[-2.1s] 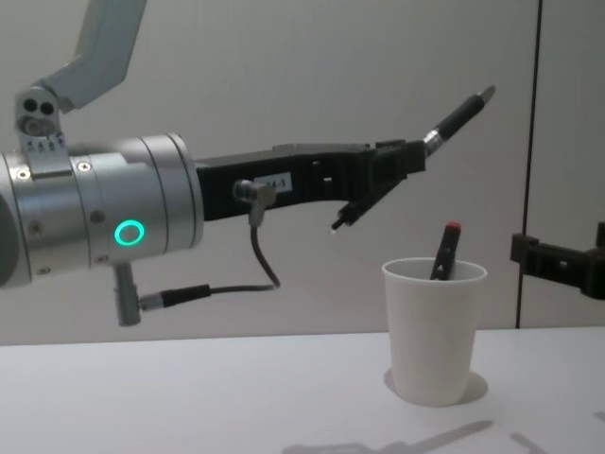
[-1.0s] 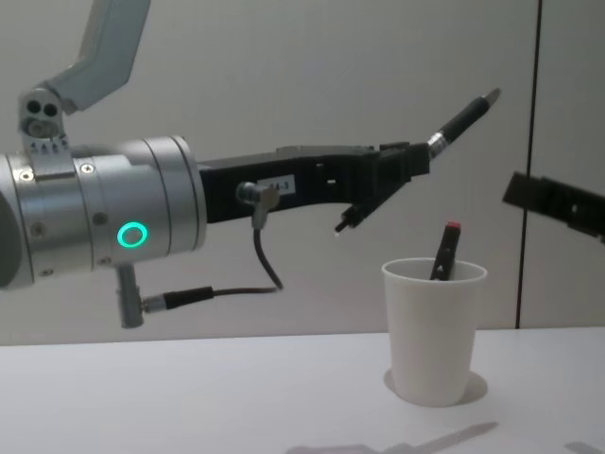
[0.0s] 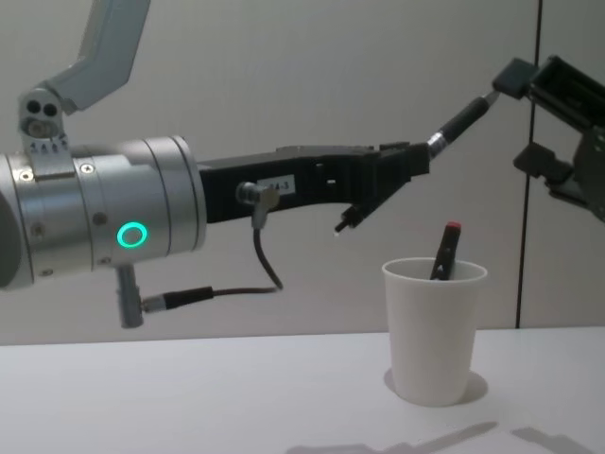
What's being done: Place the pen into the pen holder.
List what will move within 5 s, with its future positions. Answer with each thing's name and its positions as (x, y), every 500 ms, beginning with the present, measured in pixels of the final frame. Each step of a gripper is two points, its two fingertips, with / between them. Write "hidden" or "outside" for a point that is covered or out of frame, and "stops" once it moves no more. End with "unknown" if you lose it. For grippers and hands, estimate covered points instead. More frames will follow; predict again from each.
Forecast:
black pen with silver tip: (418, 161) (418, 161) (418, 161) (418, 161) (418, 161) (419, 161) (420, 160) (428, 158) (435, 155) (469, 143) (496, 132)
left gripper: (422, 161)/(408, 156) (422, 161)/(408, 156) (422, 161)/(408, 156) (422, 161)/(408, 156) (422, 161)/(408, 156) (422, 161)/(408, 156) (425, 161)/(405, 156) (443, 161)/(389, 155) (460, 162)/(372, 154) stops
right gripper: (504, 80)/(525, 159) (482, 79)/(500, 157) (459, 77)/(476, 154) (441, 79)/(456, 149) (438, 95)/(451, 136) (442, 107)/(450, 127) (443, 106)/(451, 126) (449, 104)/(456, 124) (454, 101)/(461, 121) (483, 90)/(491, 107) (502, 80)/(511, 94)

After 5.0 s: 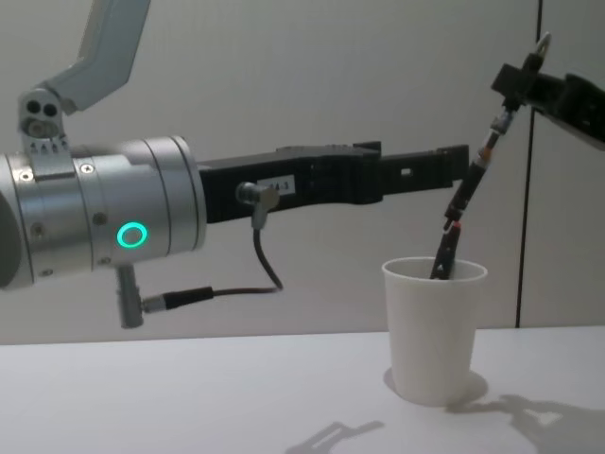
black pen with silver tip: (496, 132) (475, 148) (447, 185) (429, 226) (442, 298) (446, 314) stops
left gripper: (460, 162)/(372, 154) (460, 162)/(372, 154) (460, 162)/(372, 154) (460, 162)/(372, 154) (460, 162)/(372, 154) (459, 163)/(371, 155) (458, 164)/(370, 155) (457, 165)/(369, 156) (404, 199)/(318, 180) (348, 223)/(263, 197) (308, 233)/(220, 203)
right gripper: (502, 80)/(511, 94) (471, 98)/(484, 104) (438, 137)/(455, 137) (424, 183)/(438, 179) (400, 203)/(455, 192) (410, 187)/(477, 175) (430, 163)/(497, 152) (450, 140)/(517, 130) (471, 182)/(546, 170) (505, 228)/(588, 214) (521, 248)/(603, 234)

